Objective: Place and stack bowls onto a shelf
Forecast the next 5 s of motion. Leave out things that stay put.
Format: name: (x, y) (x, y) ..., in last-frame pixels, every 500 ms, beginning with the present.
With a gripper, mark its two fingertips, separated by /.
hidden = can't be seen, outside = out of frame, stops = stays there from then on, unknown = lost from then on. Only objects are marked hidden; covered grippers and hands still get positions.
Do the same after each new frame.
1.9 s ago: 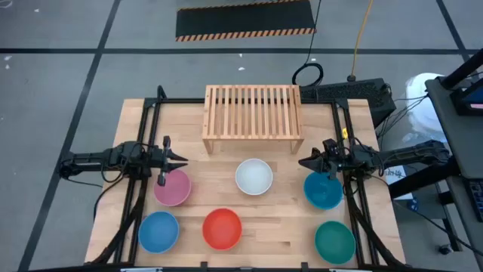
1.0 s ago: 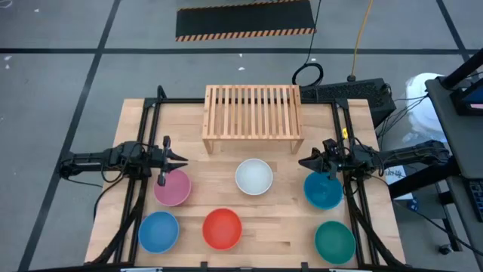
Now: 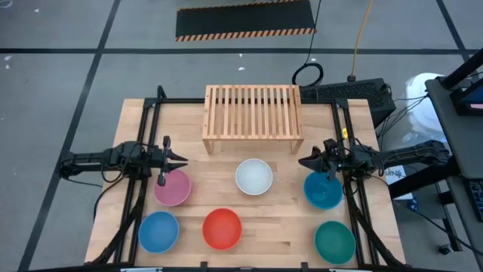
robot's right gripper: (299, 164)/(298, 163) (302, 151)/(302, 149) (304, 149)/(304, 147) (302, 147)/(302, 145) (305, 152)/(304, 150) (293, 162)/(293, 159) (277, 178)/(276, 171) (271, 191)/(269, 184) (266, 195)/(264, 189) (265, 192)/(262, 186) (265, 196)/(262, 190)

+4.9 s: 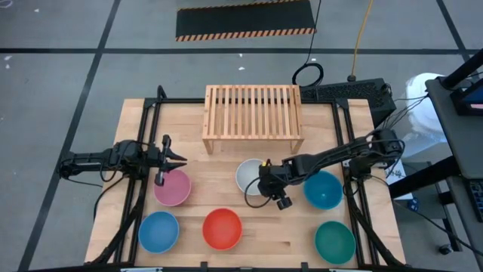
white bowl: (254, 177) (254, 176) (260, 166) (269, 148) (281, 121) (284, 100) (286, 92) (285, 91) stops
robot's right gripper: (265, 196)/(262, 190) (261, 195)/(260, 193) (259, 190)/(259, 190) (267, 171)/(267, 171) (276, 142)/(276, 142) (280, 116)/(280, 116) (278, 107)/(278, 107) stops

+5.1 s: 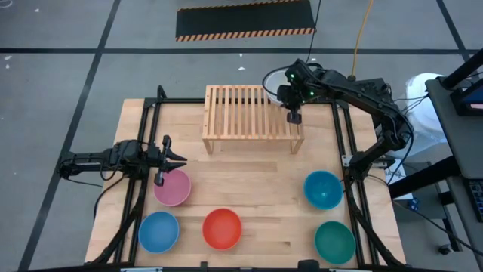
robot's left gripper: (187, 161)/(187, 165) (187, 161)/(187, 165) (187, 161)/(187, 165) (187, 161)/(187, 165) (187, 161)/(187, 165) (187, 161)/(186, 164) (179, 153)/(177, 156) (171, 149)/(168, 151) (165, 147)/(165, 147) (161, 150)/(161, 150) (161, 161)/(161, 163)
robot's right gripper: (280, 106)/(280, 105) (279, 110)/(279, 109) (280, 112)/(280, 110) (278, 109)/(278, 107) (280, 103)/(280, 101) (293, 101)/(293, 98) (308, 103)/(308, 100) (311, 104)/(311, 101) (311, 111)/(311, 109) stops

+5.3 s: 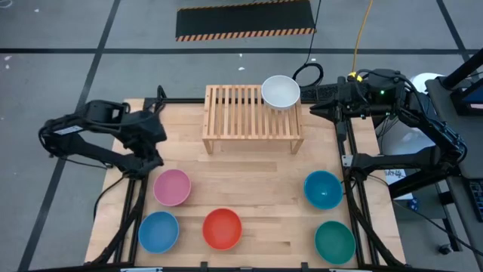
robot's left gripper: (163, 162)/(164, 165) (170, 160)/(171, 166) (166, 168)/(165, 174) (174, 172)/(173, 178) (173, 169)/(172, 175) stops

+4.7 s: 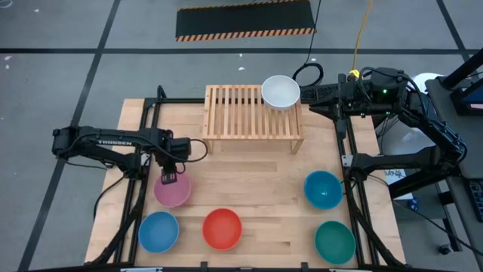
pink bowl: (172, 189) (174, 189) (174, 189) (174, 188) (180, 190) (173, 178) (189, 147) (208, 121) (220, 102) (222, 98) (225, 95)
robot's left gripper: (173, 167)/(174, 173) (173, 167)/(173, 173) (172, 169)/(173, 175) (176, 170)/(176, 172) (176, 174)/(176, 174) (170, 159)/(170, 160) (180, 132)/(180, 132) (199, 106)/(200, 106) (209, 89)/(210, 89) (210, 83)/(211, 83) (213, 83)/(214, 83)

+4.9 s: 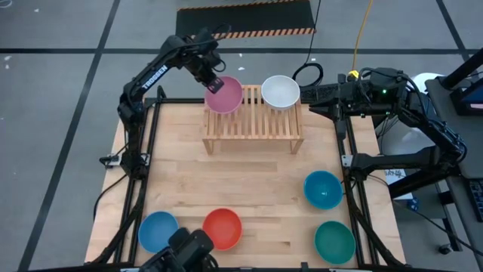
robot's left gripper: (213, 84)/(213, 84) (214, 83)/(214, 83) (216, 83)/(218, 85) (220, 80)/(221, 81) (214, 65)/(215, 67) (198, 92)/(198, 95) (215, 122)/(215, 122) (224, 125)/(224, 125) (225, 114)/(225, 114) stops

